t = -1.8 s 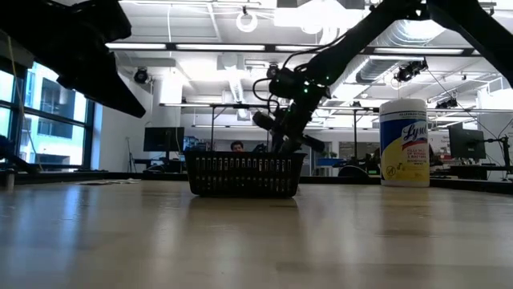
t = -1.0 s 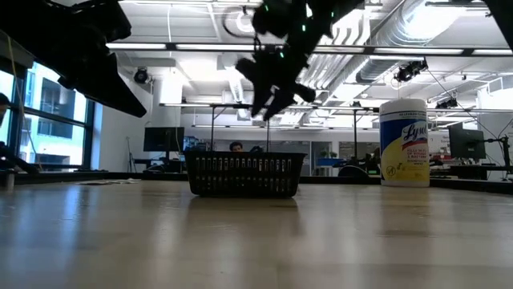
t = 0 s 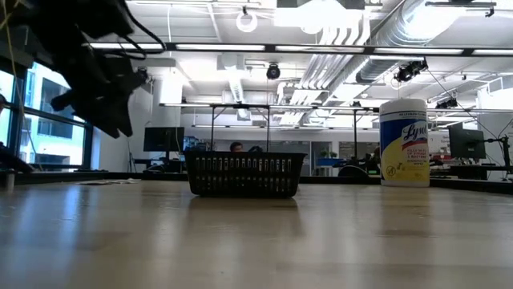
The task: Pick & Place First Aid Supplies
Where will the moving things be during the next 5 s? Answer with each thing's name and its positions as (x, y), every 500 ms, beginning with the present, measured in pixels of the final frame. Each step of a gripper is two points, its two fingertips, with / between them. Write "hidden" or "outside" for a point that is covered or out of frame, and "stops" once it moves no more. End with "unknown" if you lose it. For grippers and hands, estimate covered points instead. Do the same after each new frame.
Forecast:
flat white packet: (96, 183) (96, 183) (97, 183) (100, 184) (103, 185) (106, 186) (115, 186) (121, 186) stops
robot's left gripper: (120, 132)/(131, 131) (105, 163)/(119, 164) (90, 165)/(104, 168) (81, 181)/(95, 184) (101, 181)/(112, 184) (109, 180)/(115, 184) (113, 182)/(114, 182) (121, 152)/(121, 152) (111, 174)/(119, 173) (111, 184)/(116, 184) (110, 188)/(110, 188)
robot's right gripper: outside outside outside outside outside outside outside outside/(261, 11) (223, 7)/(238, 22) (221, 5)/(237, 21) (220, 2)/(235, 22)

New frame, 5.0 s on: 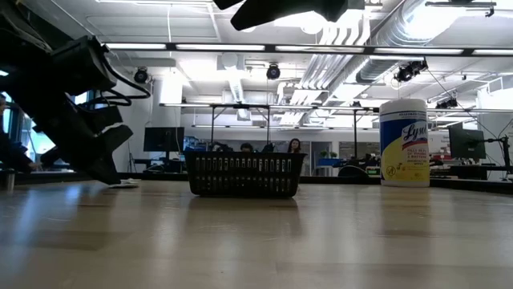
flat white packet: (123, 185) (165, 159) (206, 132) hidden hidden hidden hidden hidden hidden hidden hidden
robot's left gripper: (110, 188)/(110, 188) (157, 130)/(157, 130) (205, 117)/(205, 117) (250, 129)/(250, 129) (258, 153)/(258, 153) (250, 146)/(257, 146) (207, 118)/(214, 117) (147, 147)/(154, 146) (123, 167)/(133, 166) (120, 172)/(129, 172) (122, 178)/(132, 180)
robot's right gripper: (220, 2)/(235, 22) (219, 4)/(235, 22) outside outside outside outside outside outside outside outside outside

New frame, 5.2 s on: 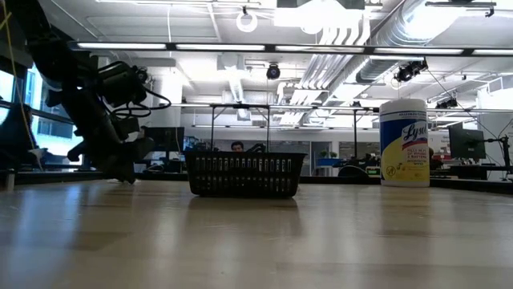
white wrapped bandage: (120, 181) (144, 175) (184, 158) (236, 136) (248, 150) (252, 152) hidden hidden hidden hidden hidden
long white wrapped bandage: (131, 180) (131, 180) (131, 180) (131, 180) (131, 180) (131, 180) (131, 180) (131, 180) (130, 180) (139, 168) (165, 138)
robot's left gripper: (124, 179)/(130, 180) (135, 176)/(135, 176) (191, 116)/(191, 116) (237, 117)/(237, 117) (264, 148)/(264, 148) (243, 138)/(250, 140) (159, 161)/(165, 164) (125, 174)/(129, 177) (126, 177)/(128, 179) (136, 166)/(136, 166) (167, 117)/(167, 117)
robot's right gripper: outside outside outside (294, 4)/(295, 10) outside/(315, 9) (310, 9)/(309, 18) (304, 14)/(304, 22) (290, 10)/(293, 18) (291, 9)/(295, 19) outside outside

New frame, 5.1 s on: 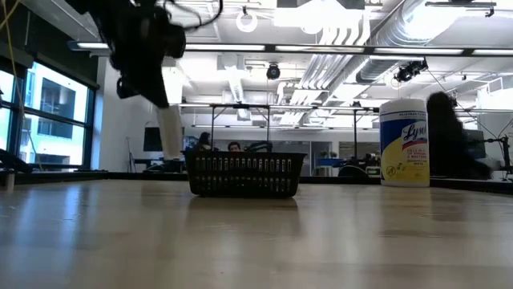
long white wrapped bandage: (170, 132) (200, 110) hidden hidden hidden hidden hidden hidden hidden hidden hidden
robot's left gripper: (169, 107)/(169, 107) (202, 84)/(202, 84) (234, 142)/(234, 142) (244, 128)/(253, 119) (193, 52)/(190, 41) (176, 86)/(170, 84) (185, 83)/(180, 80) (195, 87)/(192, 84) (195, 87)/(192, 84) (152, 51)/(140, 48) (122, 70)/(110, 68)
robot's right gripper: outside outside outside outside outside (272, 17)/(271, 18) (270, 61)/(270, 61) (337, 46)/(337, 46) (369, 30)/(368, 31) (382, 15)/(381, 16) (414, 7)/(413, 8)

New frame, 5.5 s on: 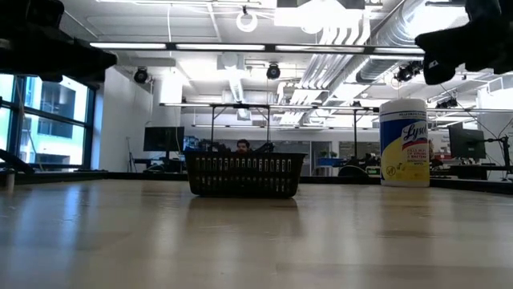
robot's left gripper: (115, 62)/(102, 60) (118, 60)/(107, 58) (116, 64)/(104, 63) (115, 64)/(102, 62) (115, 64)/(102, 62) (114, 74)/(100, 73) stops
robot's right gripper: (418, 38)/(417, 39) (412, 45)/(411, 46) (415, 62)/(414, 63) stops

